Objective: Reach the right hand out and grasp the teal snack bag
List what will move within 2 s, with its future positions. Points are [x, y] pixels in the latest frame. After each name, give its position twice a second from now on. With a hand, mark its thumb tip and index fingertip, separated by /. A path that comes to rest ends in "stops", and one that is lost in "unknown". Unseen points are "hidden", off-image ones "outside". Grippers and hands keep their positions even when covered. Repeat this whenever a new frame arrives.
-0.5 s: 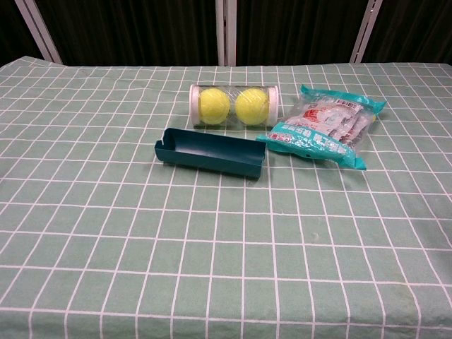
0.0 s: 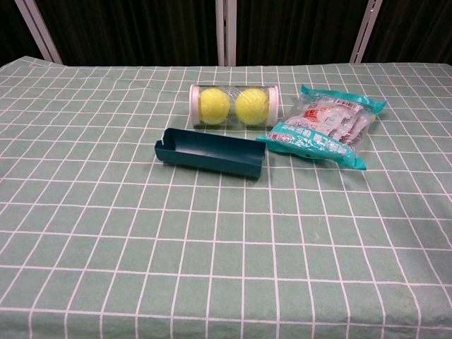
teal snack bag: [325, 126] [325, 126] [321, 125] [312, 106] [318, 44]
clear tube of tennis balls: [234, 106] [234, 106] [234, 106] [234, 102] [234, 91]
right robot hand: outside [380, 145]/[333, 72] [358, 151]/[312, 96] [347, 128]/[299, 86] [364, 77]/[308, 14]

